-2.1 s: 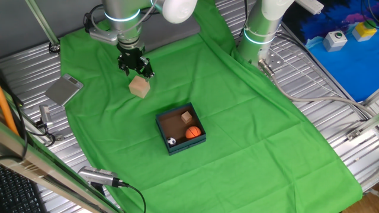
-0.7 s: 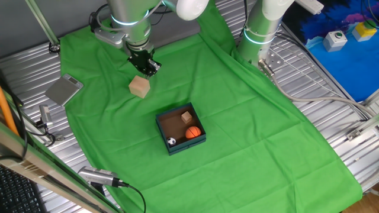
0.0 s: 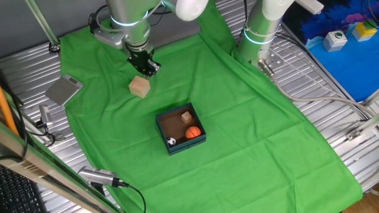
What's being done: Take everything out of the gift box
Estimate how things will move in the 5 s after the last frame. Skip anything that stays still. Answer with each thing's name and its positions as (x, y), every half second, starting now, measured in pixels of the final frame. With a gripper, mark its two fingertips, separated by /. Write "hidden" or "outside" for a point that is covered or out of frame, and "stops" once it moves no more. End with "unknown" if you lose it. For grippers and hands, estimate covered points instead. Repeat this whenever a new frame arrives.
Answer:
gripper: (148, 78)/(148, 78) (148, 78)/(148, 78) (147, 78)/(147, 78) (155, 87)/(155, 87) (169, 101)/(169, 101) (174, 112)/(174, 112) (175, 110)/(175, 110) (175, 111)/(175, 111) (179, 126)/(178, 125) (190, 128)/(179, 125) (197, 131)/(177, 125)

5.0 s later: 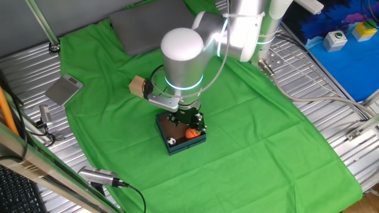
small orange basketball: (193, 133) (193, 133) (193, 133) (193, 133) (193, 133) (193, 133) (193, 134) (193, 134) (190, 130) (180, 124) (176, 120)
miniature soccer ball: (171, 142) (171, 142) (171, 142) (171, 142) (171, 142) (172, 142) (177, 141) (182, 141) stops
gripper: (197, 131)/(178, 124) (196, 131)/(181, 126) (198, 131)/(183, 126) (198, 131)/(183, 126) (198, 131)/(184, 126) (201, 133)/(187, 127) (200, 134)/(186, 129) (200, 134)/(187, 129) (198, 132)/(188, 127) (188, 123)/(178, 119) (180, 117)/(169, 114)

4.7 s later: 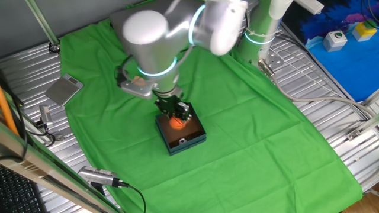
small orange basketball: (178, 122) (175, 119) (174, 117) (172, 114) (164, 108) (149, 102) (141, 99) (142, 98) (142, 98) (136, 96) (129, 99)
gripper: (182, 120)/(171, 116) (179, 115)/(169, 112) (179, 115)/(169, 112) (179, 115)/(168, 110) (165, 100)/(154, 97) (150, 97)/(140, 94) (145, 97)/(135, 95) (146, 97)/(135, 95) (146, 97)/(136, 94) (140, 95)/(130, 91) (133, 98)/(123, 95)

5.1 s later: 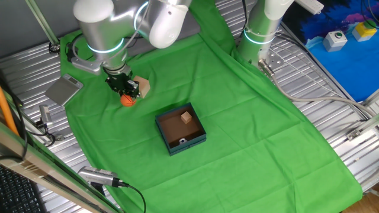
gripper: (133, 98)/(123, 95) (132, 99)/(122, 96) (132, 99)/(122, 96) (133, 99)/(123, 96) (132, 99)/(123, 96) (132, 99)/(123, 96) (134, 98)/(120, 94) (135, 94)/(119, 90) (141, 97)/(131, 94) (140, 97)/(140, 97) (141, 96)/(141, 96)

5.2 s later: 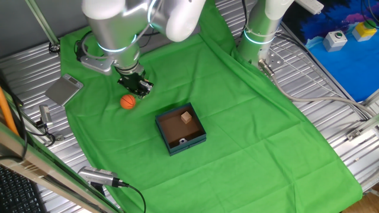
gripper: (141, 97)/(141, 97) (141, 97)/(141, 97) (151, 106)/(151, 106) (162, 111)/(162, 111) (163, 110)/(163, 110) (163, 110)/(163, 110) (163, 110)/(163, 110) (172, 115)/(172, 115) (177, 116)/(177, 116) (177, 116)/(177, 116) (180, 116)/(180, 116)

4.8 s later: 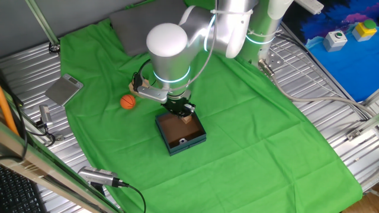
gripper: (180, 117)/(180, 117) (180, 117)/(180, 117) (186, 119)/(174, 116) (189, 119)/(170, 113) (187, 119)/(172, 114) (187, 119)/(172, 113) (187, 119)/(172, 114) (187, 119)/(172, 114) (187, 119)/(173, 114) (189, 118)/(175, 114) (189, 123)/(175, 118)

